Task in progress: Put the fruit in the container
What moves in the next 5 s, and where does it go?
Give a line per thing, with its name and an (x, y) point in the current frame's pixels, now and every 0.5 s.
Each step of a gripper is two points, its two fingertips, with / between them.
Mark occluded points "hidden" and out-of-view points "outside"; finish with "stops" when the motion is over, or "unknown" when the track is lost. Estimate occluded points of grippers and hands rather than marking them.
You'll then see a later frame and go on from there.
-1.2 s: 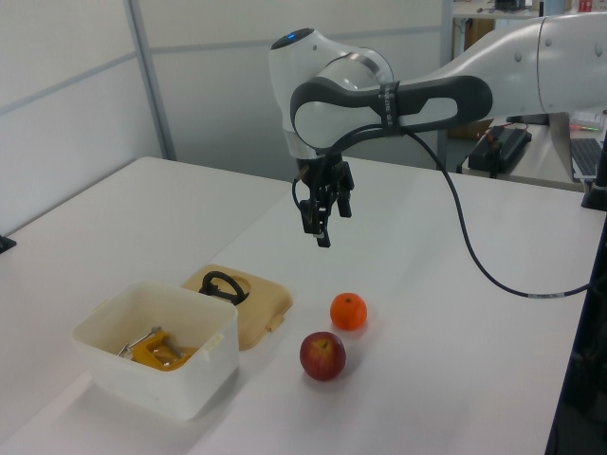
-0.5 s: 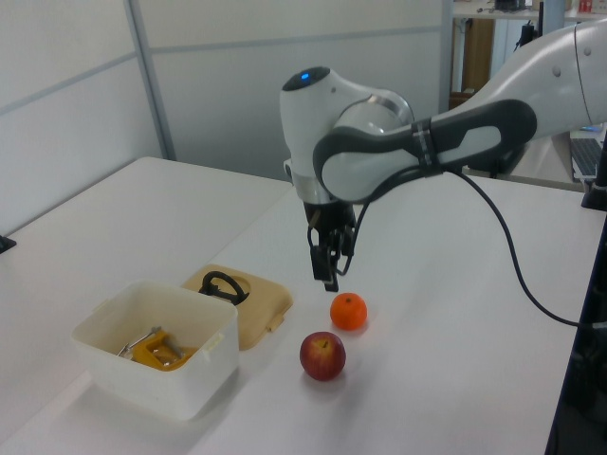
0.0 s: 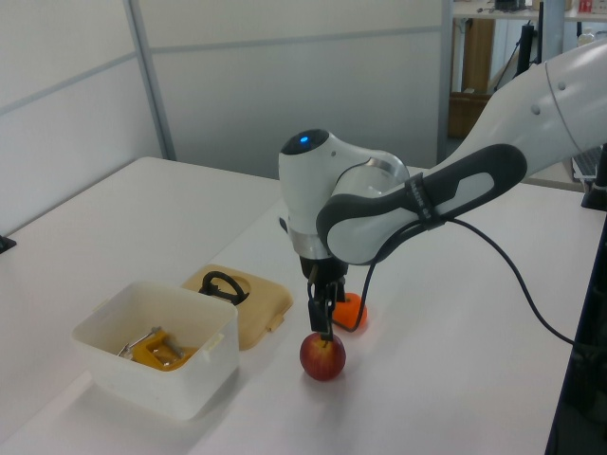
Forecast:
red apple: (322, 356) (322, 361) (321, 359) (279, 322) (232, 276) (204, 316) (202, 344) stops
gripper: (340, 301)/(328, 337) (327, 336)/(318, 373) (326, 340)/(319, 373) (290, 306)/(278, 337) (246, 258)/(225, 284) (218, 276)/(191, 306) (263, 266)/(239, 298) (321, 259)/(301, 292) (352, 281)/(337, 315) (362, 288)/(350, 323) (362, 295)/(355, 324)

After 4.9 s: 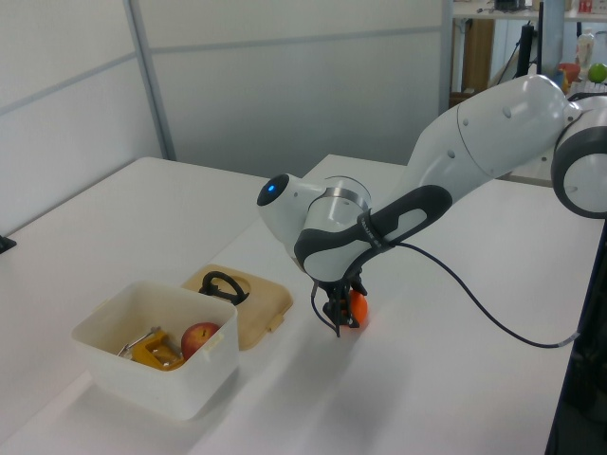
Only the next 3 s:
orange: (349, 309) (314, 273) (235, 267) (204, 296) (209, 318) stops
gripper: (364, 297)/(356, 325) (332, 267)/(320, 293) (254, 264)/(234, 287) (223, 271)/(195, 299) (288, 254)/(267, 287) (334, 233)/(318, 265) unknown

